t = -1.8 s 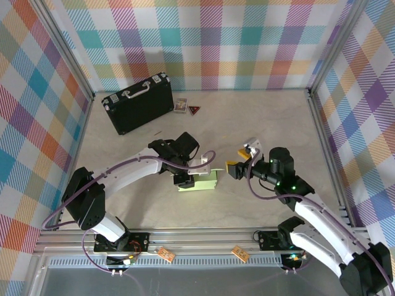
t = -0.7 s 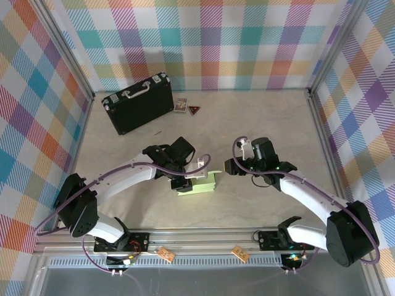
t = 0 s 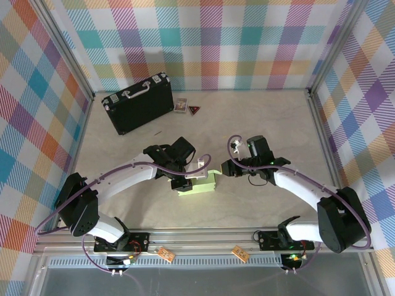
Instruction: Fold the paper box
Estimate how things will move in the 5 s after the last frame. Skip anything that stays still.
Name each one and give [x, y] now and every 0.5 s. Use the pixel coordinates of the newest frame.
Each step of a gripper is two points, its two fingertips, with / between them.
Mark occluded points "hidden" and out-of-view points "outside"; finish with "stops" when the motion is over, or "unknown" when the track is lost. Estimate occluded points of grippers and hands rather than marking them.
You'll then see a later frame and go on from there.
robot's right gripper: [220, 169]/[226, 167] [218, 172]/[221, 171] [217, 177]/[221, 175] [215, 180]/[217, 179] [209, 179]/[213, 176] [217, 180]/[222, 169] [223, 173]/[229, 165] [214, 184]/[217, 172] [215, 179]/[218, 166] [219, 176]/[224, 166] [213, 181]/[215, 170]

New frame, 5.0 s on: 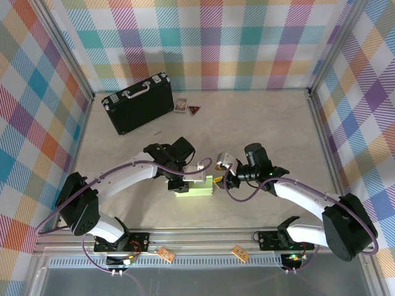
light green paper box: [194, 186] [191, 187] [191, 187] [190, 187] [191, 187] [192, 187] [192, 187] [192, 187] [193, 188] [194, 191] [192, 200]
robot's right gripper: [213, 181]/[215, 170] [209, 181]/[209, 173] [208, 181]/[207, 177] [206, 179]/[206, 178] [205, 178]/[205, 178] [206, 180]/[206, 176] [207, 179]/[207, 178] [211, 184]/[211, 166] [214, 174]/[223, 160] [212, 174]/[220, 163] [210, 175]/[217, 158]

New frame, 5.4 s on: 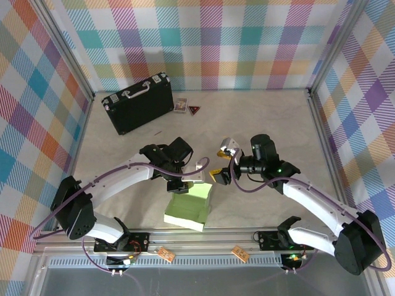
light green paper box: [189, 205] [195, 198] [195, 193] [196, 195] [196, 194] [196, 193] [197, 189] stops
robot's left gripper: [186, 182]/[186, 190] [186, 182]/[186, 183] [186, 179]/[186, 179] [188, 175]/[189, 183] [187, 176]/[187, 179] [186, 177]/[187, 177] [189, 177]/[189, 177] [189, 179]/[189, 179] stops
robot's right gripper: [210, 172]/[217, 156] [212, 172]/[220, 154] [213, 173]/[221, 156] [213, 174]/[222, 157] [214, 175]/[222, 158] [214, 174]/[222, 158] [216, 174]/[225, 157] [217, 178]/[224, 162] [209, 201]/[209, 178] [208, 217]/[204, 193] [205, 200]/[205, 178]

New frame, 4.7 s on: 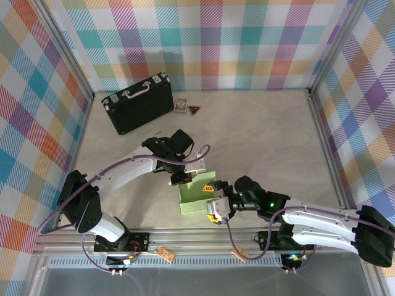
robot's left gripper: [189, 179]/[189, 179] [190, 182]/[190, 182] [192, 184]/[192, 184] [190, 187]/[190, 187] [189, 185]/[189, 192] [180, 154]/[188, 173] [146, 166]/[157, 166] [162, 176]/[165, 176] [169, 181]/[172, 181] [173, 182]/[176, 182] [173, 177]/[180, 178]
robot's right gripper: [208, 213]/[204, 191] [205, 194]/[206, 172] [208, 193]/[210, 171] [208, 197]/[207, 181] [208, 196]/[208, 184] [208, 195]/[207, 184] [207, 193]/[207, 183] [208, 194]/[208, 184] [208, 193]/[207, 183] stops

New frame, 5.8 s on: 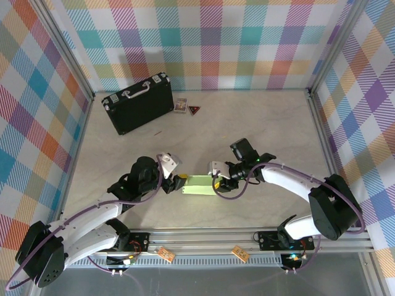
light green paper box: [201, 184] [203, 184] [205, 183] [206, 174] [208, 173] [207, 175] [207, 177] stops
robot's left gripper: [180, 168]/[187, 177] [187, 172]/[192, 184] [184, 168]/[190, 181] [183, 171]/[188, 183] [177, 158]/[181, 170] [185, 159]/[186, 171] [191, 166]/[191, 178] [196, 166]/[195, 178] [180, 160]/[183, 172] [182, 160]/[184, 171] [187, 166]/[188, 177]
robot's right gripper: [213, 188]/[212, 179] [218, 190]/[216, 181] [218, 188]/[216, 179] [218, 175]/[217, 166] [220, 174]/[218, 166] [219, 177]/[218, 168] stops

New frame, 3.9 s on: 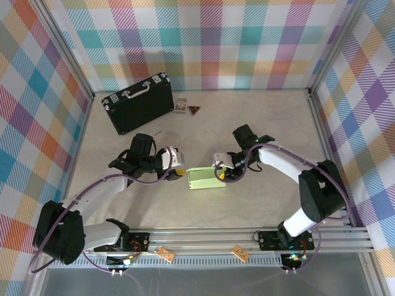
robot's left gripper: [182, 159]/[184, 171] [179, 159]/[182, 170] [186, 165]/[187, 177] [187, 164]/[188, 175] [181, 160]/[185, 171] [172, 154]/[178, 165] [184, 162]/[187, 173] [191, 165]/[192, 176] [195, 166]/[196, 175] [196, 169]/[196, 169] [197, 170]/[197, 171]

